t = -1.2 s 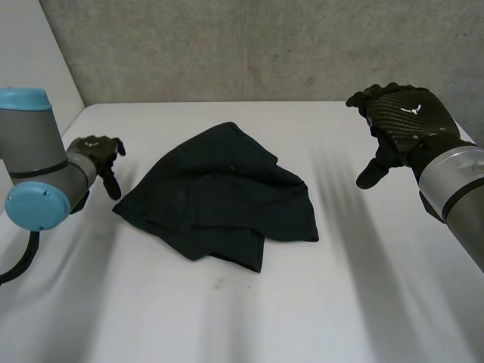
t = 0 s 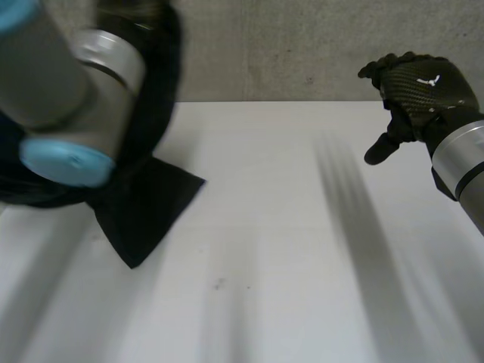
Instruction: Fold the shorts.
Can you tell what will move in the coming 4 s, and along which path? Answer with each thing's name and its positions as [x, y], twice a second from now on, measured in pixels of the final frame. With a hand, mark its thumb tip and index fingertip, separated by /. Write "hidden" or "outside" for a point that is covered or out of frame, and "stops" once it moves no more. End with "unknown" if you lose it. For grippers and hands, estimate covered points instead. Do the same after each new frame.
dark shorts: [112, 151] [162, 191] [213, 230] [218, 238] [235, 222] [235, 221] [234, 222] [231, 223] [229, 225]
left gloved robot hand: [157, 26]/[157, 6] [165, 106]/[167, 84] [173, 185]/[177, 161] [153, 283]/[171, 222] [154, 311]/[178, 236] [161, 325]/[187, 246] [162, 334]/[187, 262] [162, 323]/[181, 274] [158, 327]/[178, 277]
right gloved robot hand: [368, 160]/[361, 74] [349, 203]/[330, 128] [330, 247]/[299, 182] [268, 244]/[245, 204] [304, 136]/[294, 94] [338, 201]/[309, 147] [351, 252]/[318, 203] [347, 247]/[323, 213] [347, 240]/[330, 213]

